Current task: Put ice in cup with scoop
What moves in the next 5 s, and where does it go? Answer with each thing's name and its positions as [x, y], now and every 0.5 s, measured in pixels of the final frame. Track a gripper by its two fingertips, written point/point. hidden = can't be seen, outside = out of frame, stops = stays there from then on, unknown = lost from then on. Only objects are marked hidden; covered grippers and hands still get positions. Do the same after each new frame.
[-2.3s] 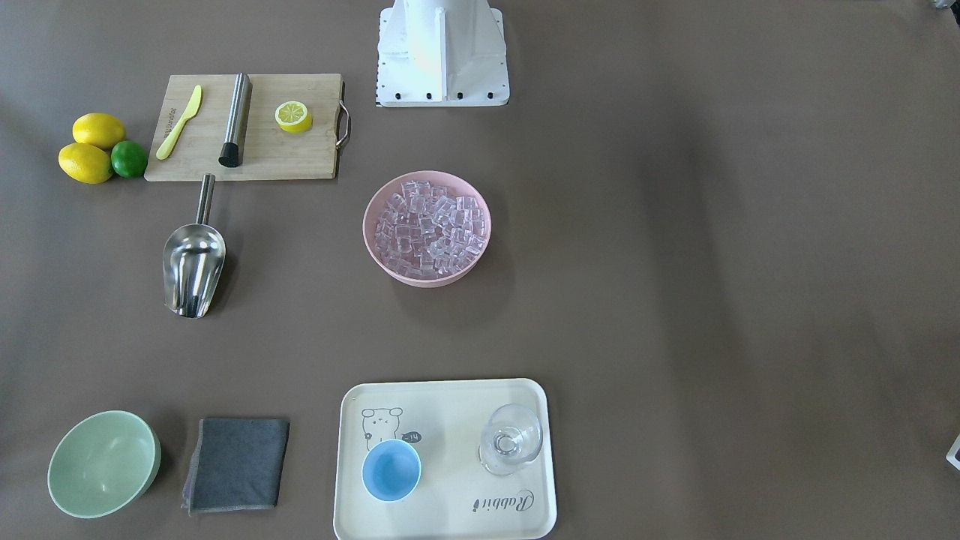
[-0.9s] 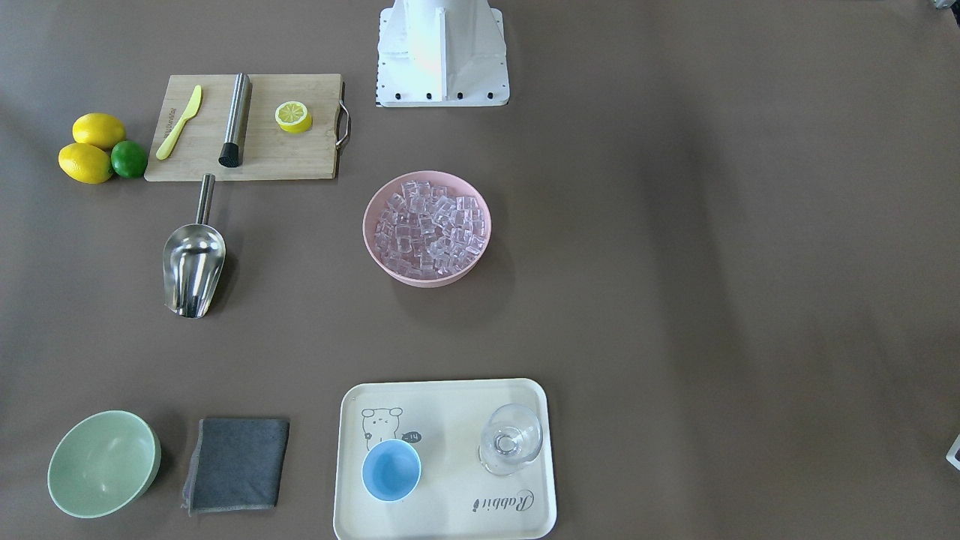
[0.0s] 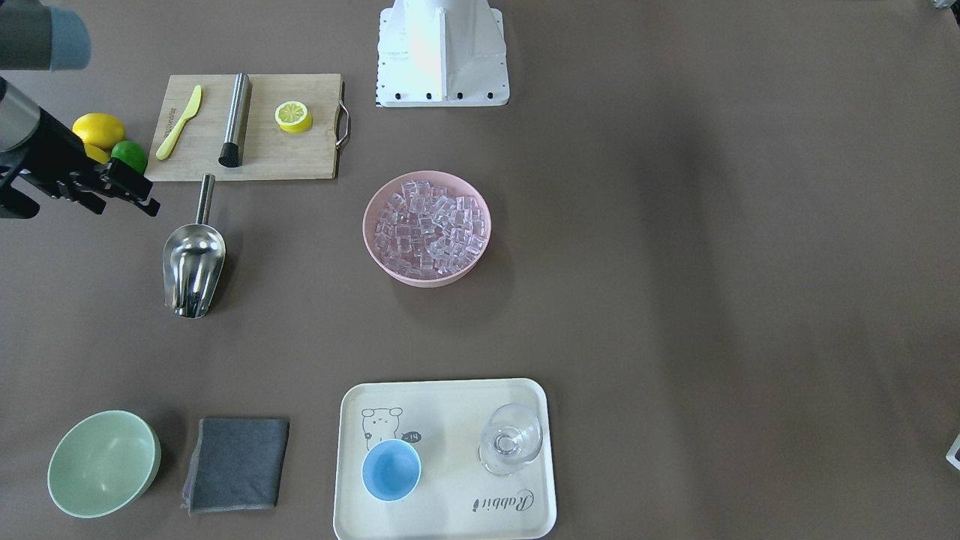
metal scoop: [195, 256] [195, 256] [195, 256] [195, 256] [195, 256] [197, 253] [210, 233] [225, 214] [242, 195] [250, 162] [270, 170]
robot's left gripper: outside outside [956, 208]/[900, 200] [867, 227]/[813, 211] [763, 249]/[712, 235] [670, 237]/[625, 225] [626, 240]/[584, 228] [583, 249]/[541, 239] [546, 247]/[503, 240] [515, 234]/[478, 230] [494, 227]/[470, 224]
robot's right gripper: [149, 213]/[99, 212] [212, 193]/[162, 192] [217, 198]/[166, 195] [229, 205]/[178, 203] [230, 212]/[187, 210] [219, 213]/[202, 212] [224, 196]/[212, 196] [226, 180]/[214, 185] [209, 174]/[199, 183] [191, 158]/[185, 168] [211, 165]/[207, 175]

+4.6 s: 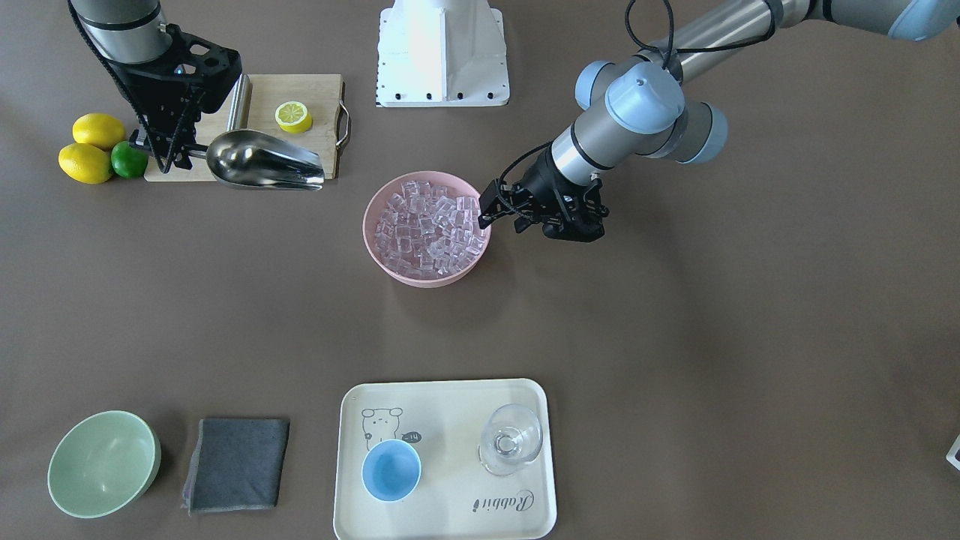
metal scoop: [250, 159] [272, 172] [294, 184] [299, 187] [310, 193] [321, 198] [327, 200] [333, 202] [340, 205] [351, 209] [361, 213]
robot's left gripper: [513, 234]/[477, 230] [493, 227]/[470, 224] [481, 224]/[476, 223] stops
robot's right gripper: [192, 158]/[186, 167] [213, 166]/[209, 176] [226, 180]/[222, 191] [234, 182]/[231, 193] [238, 177]/[235, 189] [258, 186]/[256, 199] [273, 187]/[271, 200] [270, 186]/[268, 199] [274, 182]/[272, 195] [284, 184]/[283, 197] [297, 194]/[296, 206]

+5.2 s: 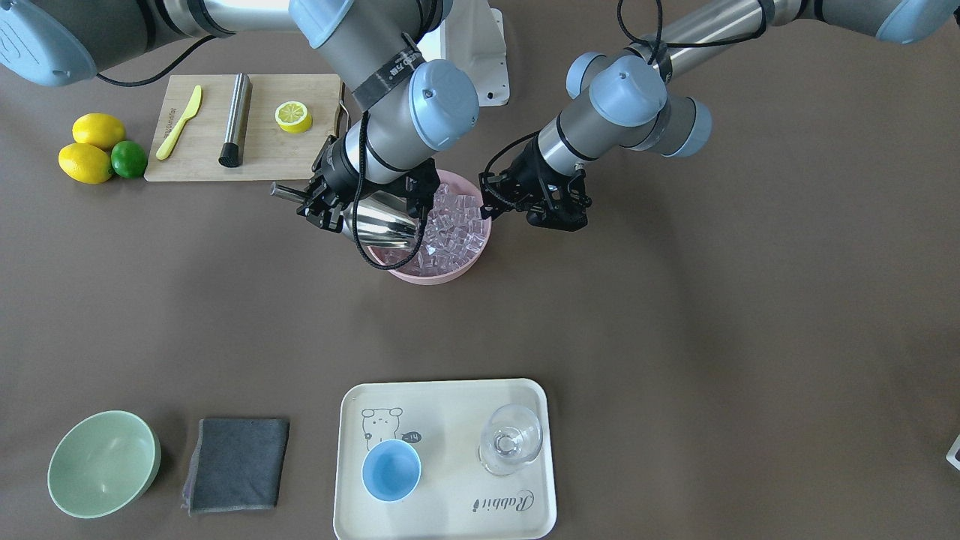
metal scoop: [366, 214] [376, 223] [381, 224] [386, 225] [393, 224] [394, 222] [395, 220] [398, 214] [402, 209] [407, 206] [413, 204]
clear ice cube: [439, 235] [439, 235] [440, 235] [441, 235] [445, 235] [447, 235] [449, 235] [452, 234] [456, 233] [462, 230] [468, 228]
robot's right gripper: [302, 200]/[301, 212] [312, 212]/[310, 224] [323, 215]/[320, 227] [330, 215]/[327, 226] [339, 212]/[337, 223] [348, 213]/[345, 224] [335, 209]/[332, 220] [335, 202]/[332, 213] [347, 197]/[343, 208] [362, 197]/[358, 207] [367, 197]/[362, 207]

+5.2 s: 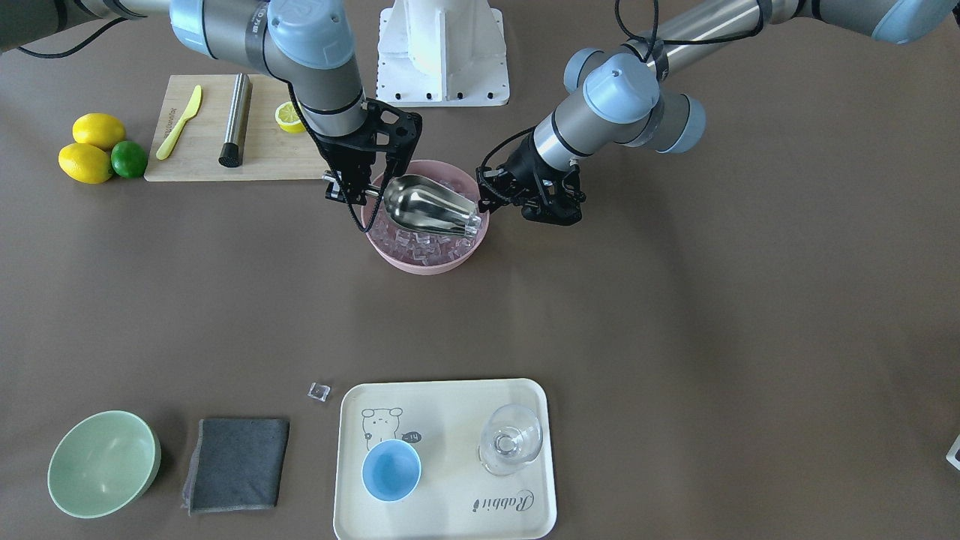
metal scoop: [415, 202] [415, 201] [414, 201] [401, 211] [387, 220] [353, 240] [322, 262] [320, 300] [318, 337] [322, 364] [335, 378]
clear ice cube: [471, 226] [472, 223] [467, 221] [422, 222] [377, 223] [344, 237] [315, 253] [317, 294] [320, 334] [330, 370] [350, 399]
robot's right gripper: [365, 194]/[360, 204] [367, 188]/[362, 198] [368, 192]/[362, 202] [369, 199]/[362, 208] [348, 208]/[340, 218] [320, 206]/[311, 215] [291, 213]/[280, 221] [296, 248]/[284, 256] [293, 275]/[279, 283] [292, 303]/[278, 311] [306, 316]/[292, 323]

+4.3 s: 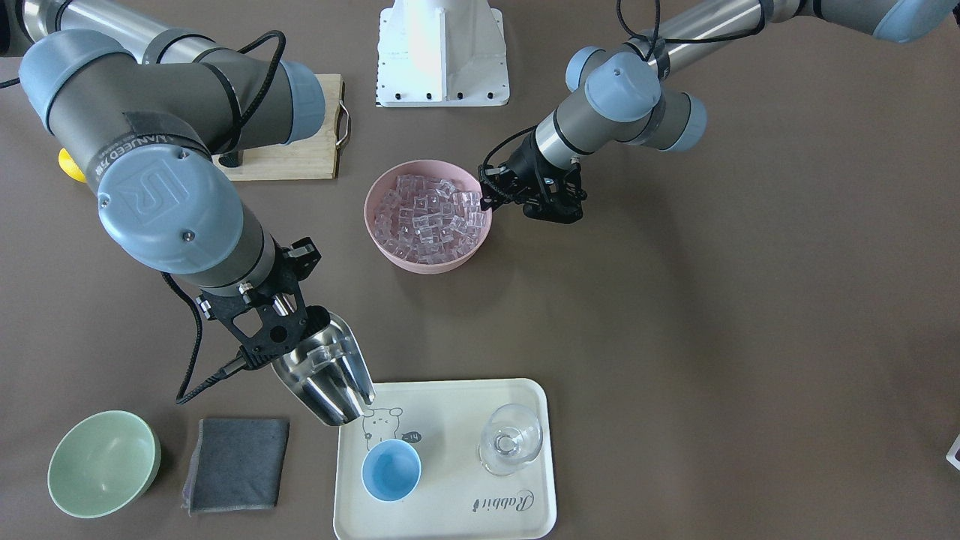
metal scoop: [317, 359] [330, 372] [343, 386] [354, 398] [332, 385] [310, 372] [275, 340] [234, 297] [193, 254] [186, 262] [183, 267]
clear ice cube: [321, 357] [341, 387] [362, 416] [381, 444] [387, 452] [392, 459] stops
robot's right gripper: [286, 292]/[271, 300] [302, 312]/[288, 320] [311, 321]/[296, 328] [319, 320]/[305, 327] [317, 315]/[303, 323] [278, 297]/[263, 305] [202, 224]/[186, 229] [183, 199]/[168, 201] [211, 202]/[198, 203] [199, 217]/[186, 217] [209, 225]/[185, 225]

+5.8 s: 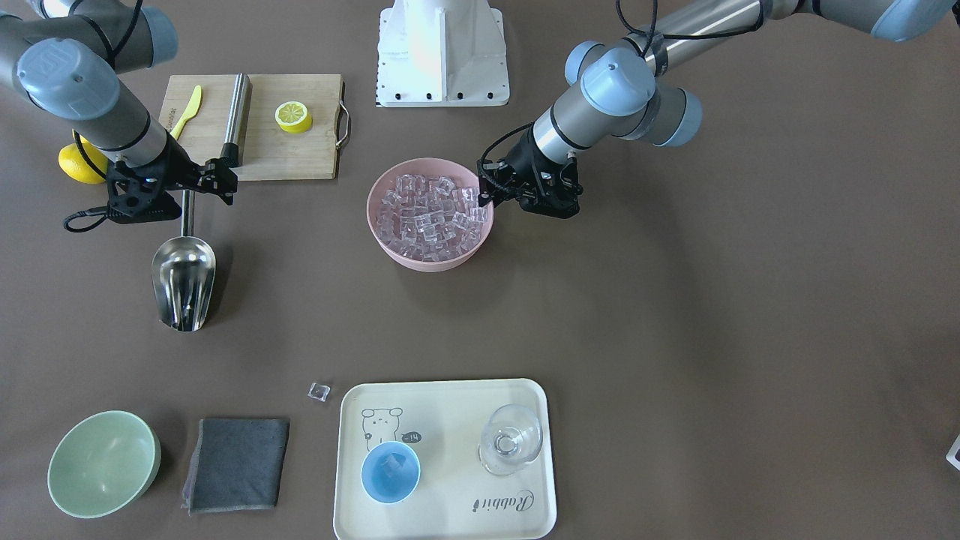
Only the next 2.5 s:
robot's left gripper: [485, 211]/[476, 209] [515, 202]/[481, 197] [588, 190]/[544, 188] [732, 193]/[686, 189] [879, 176]/[830, 173] outside/[916, 155]
robot's right gripper: [225, 199]/[170, 204] [129, 197]/[64, 202] outside outside stops

